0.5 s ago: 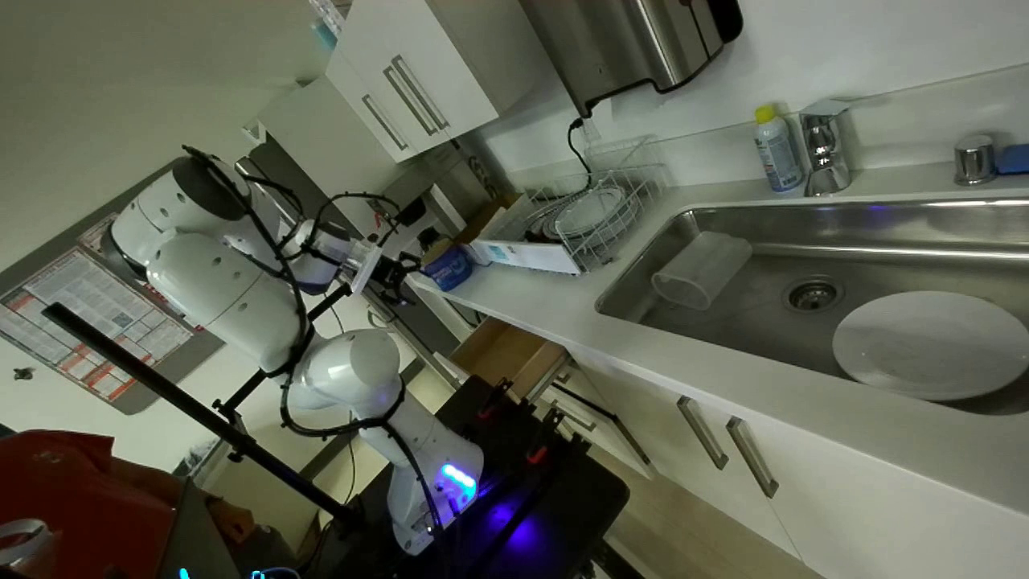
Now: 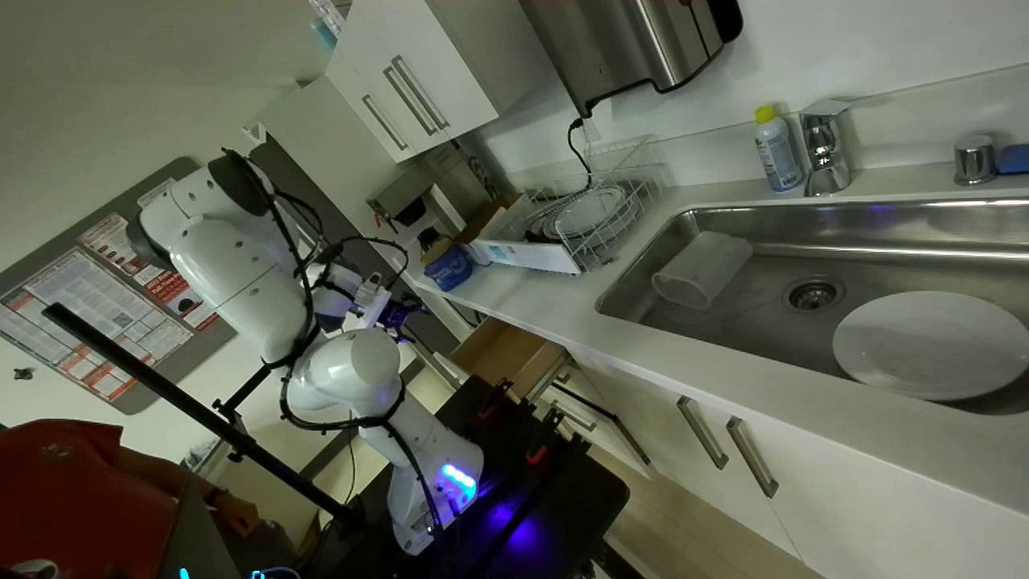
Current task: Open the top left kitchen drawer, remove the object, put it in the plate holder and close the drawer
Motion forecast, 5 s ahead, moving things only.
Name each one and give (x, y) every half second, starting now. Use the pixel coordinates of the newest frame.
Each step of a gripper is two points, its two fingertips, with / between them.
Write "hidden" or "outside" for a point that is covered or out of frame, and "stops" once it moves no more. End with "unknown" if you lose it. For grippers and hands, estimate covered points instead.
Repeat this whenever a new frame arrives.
gripper: (430, 315)/(415, 340) (436, 342)/(420, 366) (434, 343)/(418, 368) (429, 353)/(423, 382) (433, 370)/(433, 397) (436, 375)/(436, 395) (443, 389)/(443, 394) (459, 391)/(459, 391) (463, 388)/(463, 388) (473, 373)/(474, 374) (482, 353)/(482, 353)

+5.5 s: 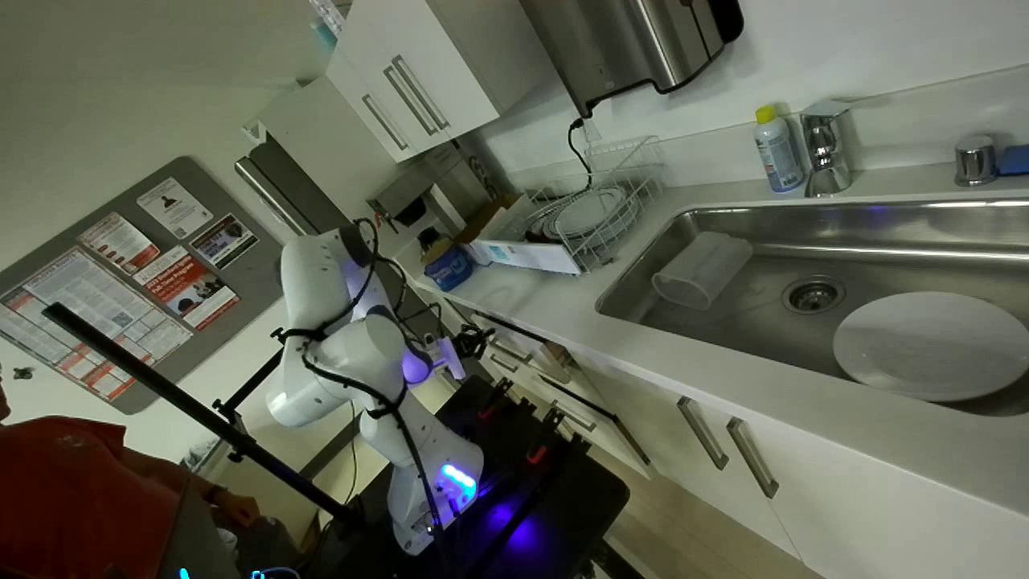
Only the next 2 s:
gripper: (494, 331)/(494, 331) (502, 321)/(502, 322) (475, 321)/(475, 321) (437, 327)/(437, 327) (422, 325)/(422, 326)

